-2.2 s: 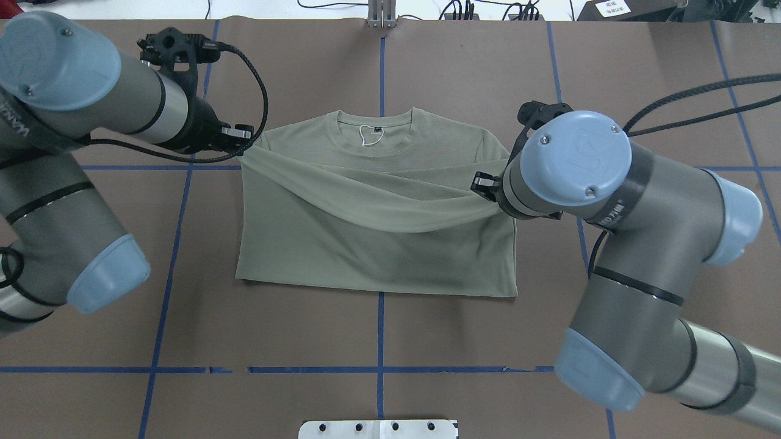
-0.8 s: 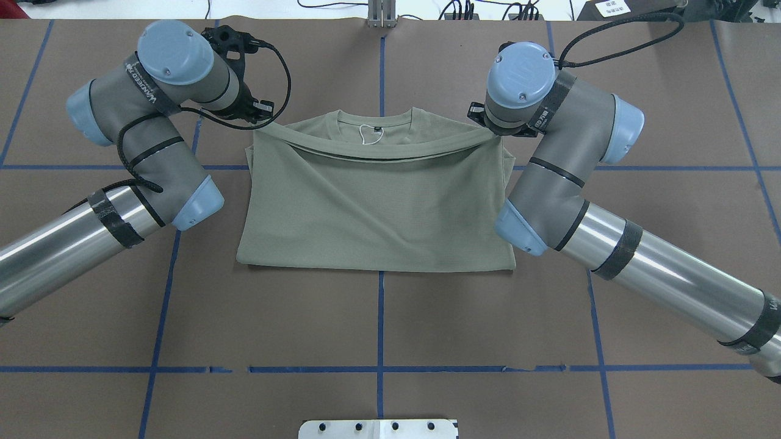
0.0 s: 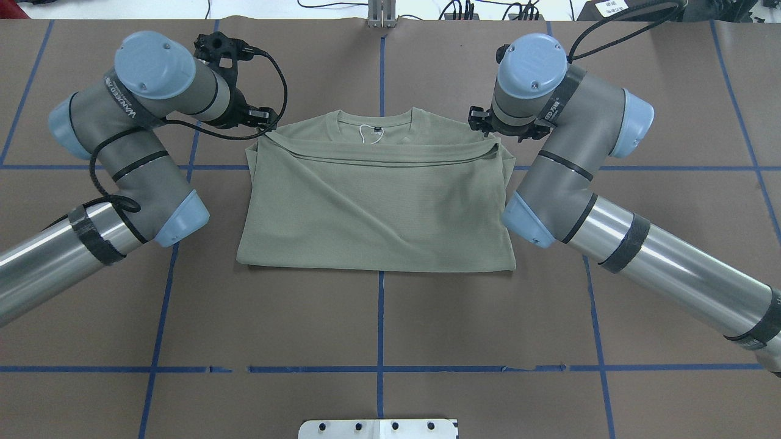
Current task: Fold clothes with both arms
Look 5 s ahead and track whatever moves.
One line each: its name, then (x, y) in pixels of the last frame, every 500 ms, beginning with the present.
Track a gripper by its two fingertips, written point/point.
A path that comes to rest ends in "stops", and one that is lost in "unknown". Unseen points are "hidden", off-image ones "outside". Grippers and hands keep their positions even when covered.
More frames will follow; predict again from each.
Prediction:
olive green T-shirt: (378, 194) (378, 194) (378, 194) (378, 194) (372, 192) (362, 190) (348, 186) (321, 173) (306, 159) (300, 154) (300, 154)
robot's left gripper: (240, 125)/(269, 129) (218, 195)/(260, 202) (224, 237)/(262, 242) (231, 243)/(260, 246) (248, 248)/(250, 249) (242, 245)/(243, 245) (191, 172)/(192, 172) (186, 83)/(187, 84) (189, 45)/(197, 49) (167, 64)/(203, 82) (167, 79)/(205, 96)
robot's right gripper: (488, 133)/(518, 138) (487, 134)/(532, 139) (487, 134)/(532, 139) (488, 134)/(532, 140) (488, 134)/(532, 140) (487, 134)/(532, 140) (486, 136)/(531, 142) (483, 138)/(528, 143) (475, 142)/(519, 148) (424, 148)/(466, 158) (394, 166)/(425, 174)

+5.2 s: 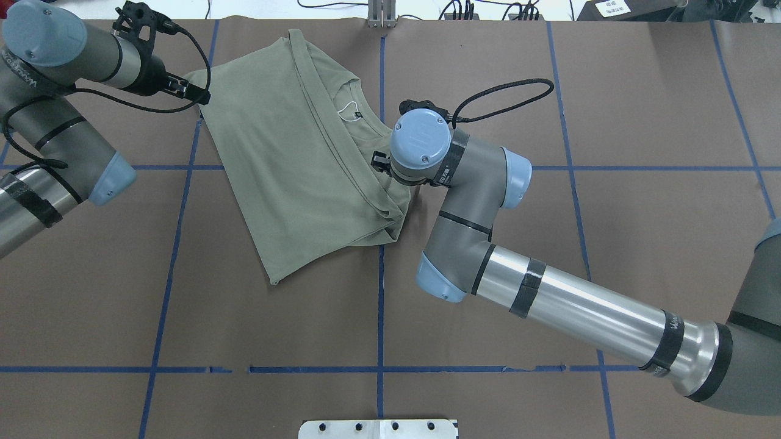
olive green T-shirt: (300, 154) (300, 154) (301, 155) (325, 176) (359, 209) (366, 219) (367, 220) stops
robot's left gripper: (170, 83)/(208, 99) (174, 87)/(211, 102) (174, 88)/(211, 104) (174, 89)/(211, 104) (174, 90)/(211, 105) (176, 92)/(213, 107) (180, 92)/(217, 107) (185, 109)/(220, 121) stops
robot's right gripper: (392, 173)/(419, 180) (392, 180)/(413, 185) (401, 183)/(402, 184) (428, 218)/(429, 219) (452, 279)/(453, 280) (451, 295)/(458, 296) (420, 256)/(465, 258) (390, 241)/(434, 237) (395, 244)/(426, 240) (400, 245)/(422, 242) (402, 244)/(420, 242)

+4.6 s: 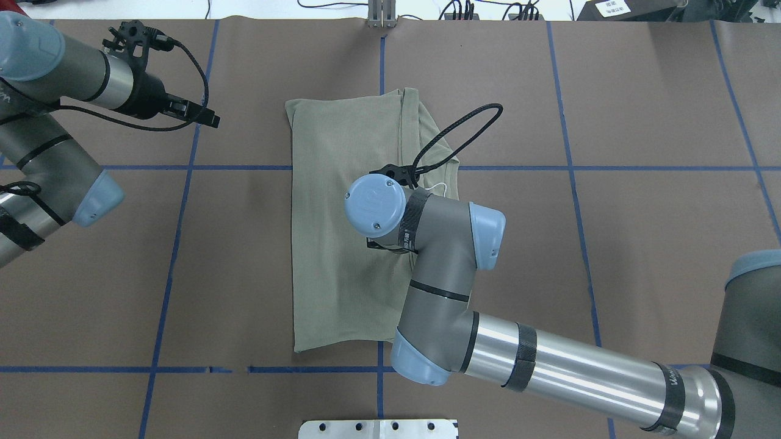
robot's right gripper: (402, 245)/(421, 242) (402, 244)/(420, 241) (405, 245)/(424, 241) (407, 247)/(426, 244) (407, 251)/(426, 248) (409, 254)/(427, 250) (420, 252)/(421, 252) (446, 252)/(446, 252) (466, 255)/(474, 254) (430, 257)/(472, 250) (419, 215)/(466, 209)

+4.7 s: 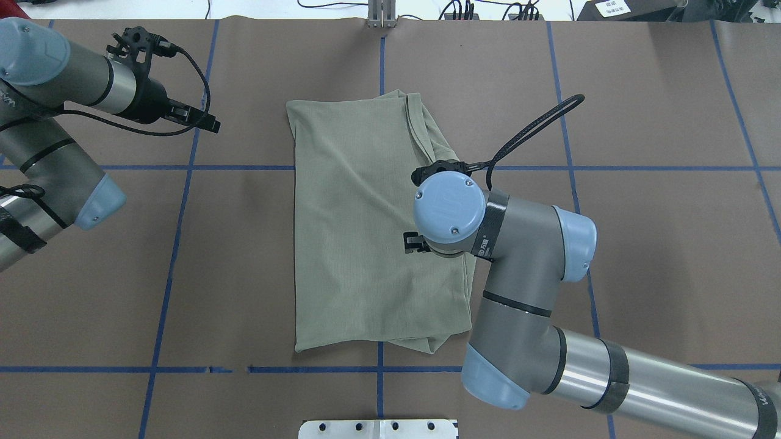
robot's left gripper: (182, 116)/(218, 128) (182, 117)/(218, 128) (182, 116)/(218, 128) (182, 117)/(218, 128) (182, 117)/(218, 128) (190, 120)/(227, 127) (224, 196)/(263, 195) (254, 288)/(294, 278) (280, 333)/(319, 314) (289, 340)/(328, 320) (293, 345)/(331, 327)
robot's right gripper: (424, 245)/(472, 239) (413, 186)/(459, 180) (413, 168)/(454, 160) (425, 165)/(466, 155) (460, 160)/(500, 145) (471, 153)/(513, 140) (466, 201)/(511, 205) (451, 260)/(496, 272) (450, 267)/(495, 280) stops

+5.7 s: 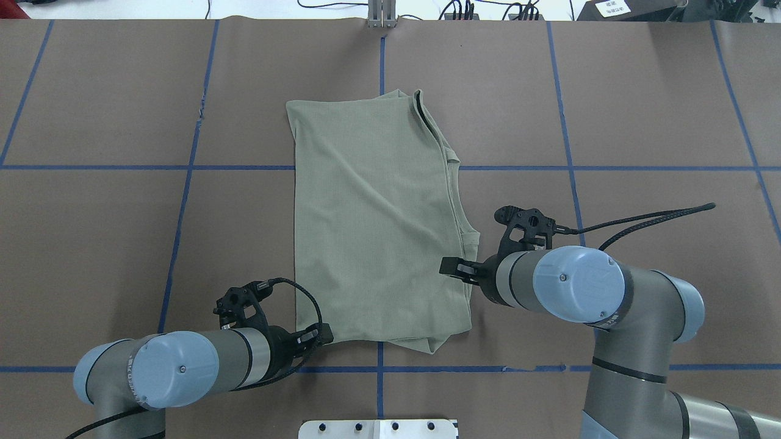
olive green T-shirt: (378, 223) (378, 223) (378, 223) (378, 223) (378, 223) (378, 223) (378, 223) (378, 223) (378, 237) (378, 252) (378, 239)
robot's left gripper: (300, 349)/(331, 335) (298, 346)/(329, 332) (299, 344)/(327, 331) (313, 341)/(316, 340) (317, 340)/(319, 339) (320, 338)/(322, 337) (320, 338)/(321, 337) (320, 338)/(321, 337) (316, 343)/(318, 342) (294, 357)/(297, 356) (298, 264)/(300, 264)
robot's right gripper: (449, 270)/(494, 283) (449, 271)/(494, 284) (448, 273)/(493, 286) (445, 281)/(489, 297) (441, 301)/(480, 326) (440, 307)/(475, 331) (436, 307)/(463, 325) (447, 313)/(449, 314) (452, 311)/(454, 313) (464, 328)/(468, 330) (451, 270)/(455, 272)

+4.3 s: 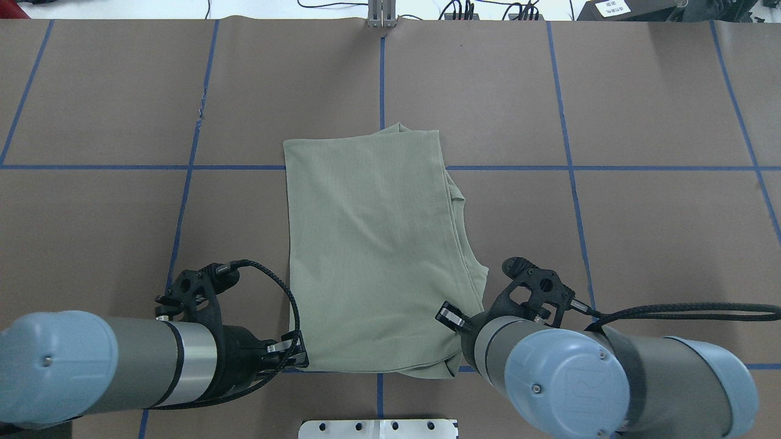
olive green T-shirt: (378, 256) (378, 243) (378, 231) (378, 222) (378, 217) stops
robot's left gripper: (303, 357)/(305, 356) (297, 311)/(299, 310) (288, 210)/(290, 210) (295, 199)/(297, 199) (292, 185)/(294, 185) (279, 177)/(301, 177) (243, 149)/(287, 155) (238, 149)/(282, 155) (238, 149)/(282, 155) (238, 149)/(282, 154) (201, 142)/(246, 151)
robot's right gripper: (462, 325)/(465, 327) (457, 302)/(461, 305) (434, 215)/(437, 217) (423, 179)/(426, 180) (423, 167)/(426, 168) (407, 155)/(424, 162) (386, 148)/(429, 161) (385, 184)/(427, 191) (414, 163)/(455, 168) (449, 117)/(490, 123) (491, 94)/(536, 93)

